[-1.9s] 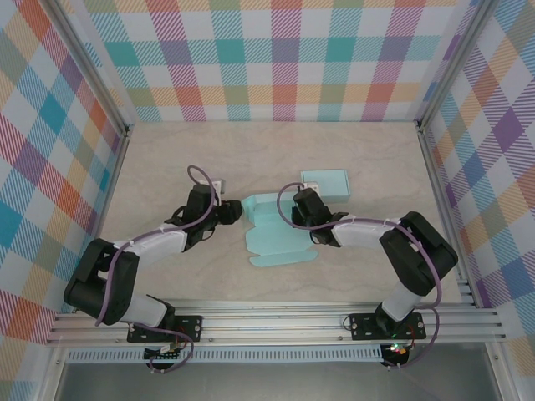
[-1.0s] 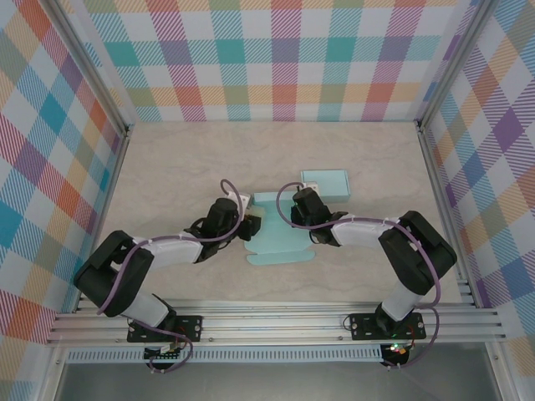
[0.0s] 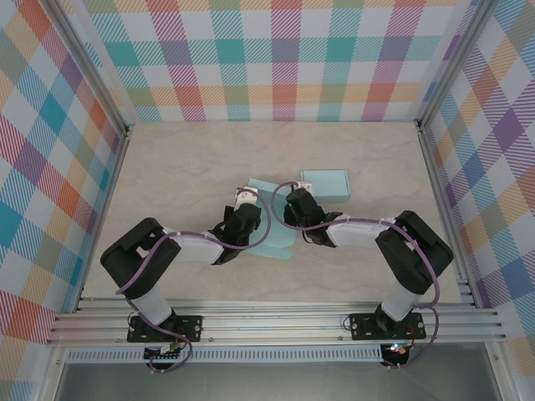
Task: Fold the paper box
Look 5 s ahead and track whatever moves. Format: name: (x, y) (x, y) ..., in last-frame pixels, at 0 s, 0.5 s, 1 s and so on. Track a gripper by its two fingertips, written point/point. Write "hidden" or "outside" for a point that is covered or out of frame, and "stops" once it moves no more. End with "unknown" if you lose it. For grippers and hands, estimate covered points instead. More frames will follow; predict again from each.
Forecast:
light blue paper box: (267, 219) (247, 219) (247, 216) (247, 220) (246, 222) (244, 224) (232, 228) (233, 229) (236, 230) stops
robot's left gripper: (245, 199)/(245, 199) (222, 194)/(222, 194) (224, 194)/(227, 194) (224, 189)/(230, 190) (227, 190)/(231, 191) (224, 193)/(227, 193) (211, 197)/(212, 197) (210, 201)/(211, 201) (205, 205)/(220, 202) (200, 216)/(216, 214) (208, 217)/(211, 216)
robot's right gripper: (291, 207)/(292, 207) (272, 206)/(273, 206) (271, 208)/(272, 208) (271, 211)/(272, 211) (274, 213)/(275, 213) (272, 215)/(273, 215) (261, 216)/(262, 216) stops

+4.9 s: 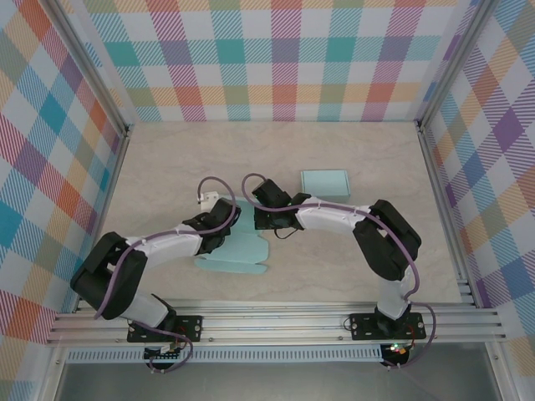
light blue paper box: (235, 233) (235, 232) (253, 236) (277, 242) (279, 232) (281, 230) (277, 231) (276, 231) (276, 231) (281, 227) (286, 222)
robot's left gripper: (205, 218)/(213, 217) (204, 216)/(214, 215) (209, 210)/(233, 207) (200, 211)/(224, 207) (199, 213)/(223, 208) (191, 210)/(215, 204) (178, 219)/(208, 207) (187, 219)/(217, 211) (214, 215)/(231, 213) (226, 227)/(241, 226) (243, 240)/(256, 239)
robot's right gripper: (261, 219)/(263, 219) (260, 218)/(261, 218) (275, 219)/(276, 219) (294, 228)/(295, 227) (297, 226)/(298, 226) (296, 221)/(297, 220) (284, 220)/(295, 208) (275, 176)/(307, 162) (328, 226)/(348, 229) (298, 233)/(303, 235) (278, 201)/(282, 203)

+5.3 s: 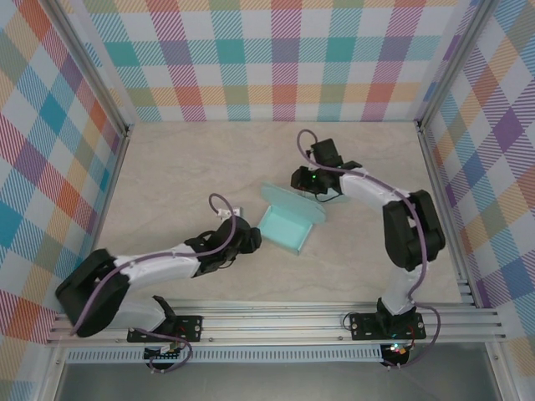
light blue paper box: (288, 219) (288, 219) (288, 219) (288, 218) (285, 213) (272, 198) (261, 195) (256, 198) (254, 203) (252, 208) (252, 211)
robot's left gripper: (240, 235)/(256, 233) (226, 191)/(249, 203) (256, 183)/(267, 200) (264, 186)/(269, 195) (267, 190)/(267, 190) (250, 185)/(250, 185) (231, 183)/(231, 183) (230, 190)/(230, 190) (231, 201)/(231, 201) (219, 220)/(237, 215) (200, 218)/(224, 210)
robot's right gripper: (293, 183)/(300, 185) (329, 198)/(350, 199) (320, 216)/(336, 214) (314, 218)/(326, 216) (315, 214)/(317, 214) (299, 187)/(300, 187) (273, 172)/(273, 172) (271, 180)/(271, 180) (272, 192)/(272, 192) (270, 198)/(270, 198) (270, 201)/(270, 201)

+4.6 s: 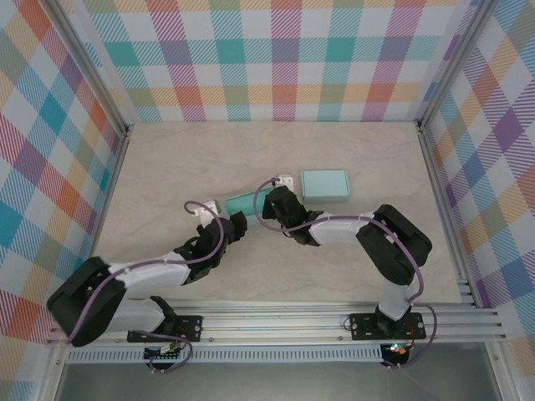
light blue paper box: (252, 209) (252, 212) (252, 214) (252, 215) (252, 215) (250, 220) (251, 219) (244, 211) (237, 204) (233, 203) (233, 205)
robot's left gripper: (216, 220)/(238, 214) (197, 219)/(220, 211) (199, 196)/(224, 189) (199, 195)/(227, 189) (208, 200)/(231, 196) (208, 221)/(228, 217) (215, 220)/(226, 217) (218, 217)/(222, 216) (215, 214)/(217, 214) (215, 219)/(217, 219) (216, 220)/(217, 219)
robot's right gripper: (270, 198)/(270, 198) (269, 203)/(270, 203) (268, 226)/(284, 221) (273, 225)/(302, 216) (269, 198)/(295, 197) (269, 221)/(290, 222) (267, 222)/(288, 224) (267, 217)/(285, 222) (261, 204)/(275, 209) (260, 195)/(273, 200) (244, 180)/(259, 183)

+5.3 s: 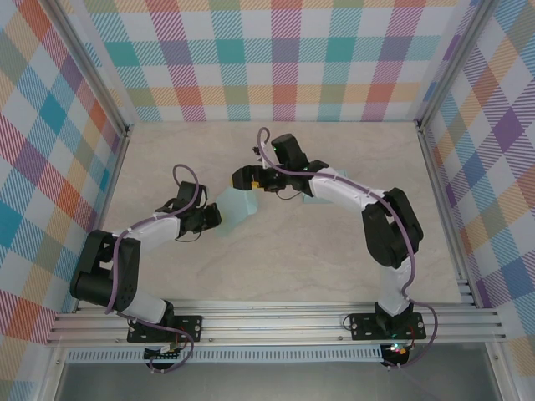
light blue paper box: (235, 206) (236, 205) (235, 206) (241, 208) (252, 209) (263, 210) (267, 214) (270, 221) (275, 224) stops
robot's left gripper: (217, 218)/(218, 218) (218, 218)/(219, 217) (217, 217)/(219, 216) (207, 193)/(227, 194) (244, 213)/(260, 241) (250, 206)/(259, 230) (255, 210)/(258, 221) (254, 213)/(256, 225) (264, 215)/(265, 229) (267, 197)/(269, 222) (226, 199)/(240, 214)
robot's right gripper: (233, 183)/(252, 184) (243, 188)/(266, 190) (242, 192)/(253, 195) (270, 195)/(277, 202) (282, 199)/(286, 209) (282, 202)/(287, 212) (284, 200)/(290, 214) (307, 190)/(318, 208) (317, 191)/(336, 206) (316, 199)/(340, 207) (305, 210)/(321, 207)

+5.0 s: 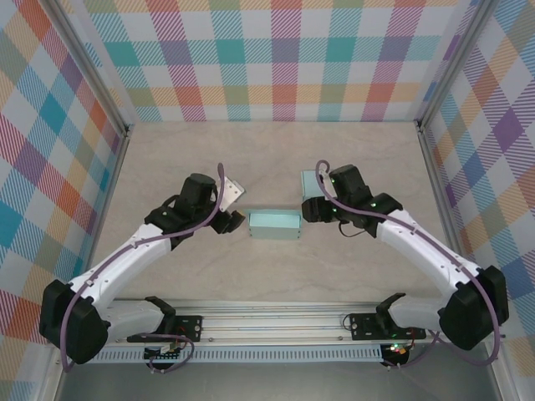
robot's left gripper: (226, 198)/(240, 213) (233, 199)/(246, 211) (240, 205)/(245, 211) (239, 200)/(247, 209) (241, 198)/(248, 208) (234, 192)/(242, 205) (237, 201)/(243, 214) (245, 197)/(250, 210) (252, 200)/(254, 205) (253, 203)/(253, 204) (255, 204)/(255, 204)
robot's right gripper: (305, 210)/(321, 207) (299, 217)/(312, 214) (298, 217)/(307, 215) (297, 217)/(306, 214) (296, 221)/(307, 218) (294, 222)/(307, 218) (295, 223)/(307, 219) (296, 223)/(306, 220) (300, 219)/(303, 218) (300, 215)/(302, 215) (300, 213)/(301, 212)

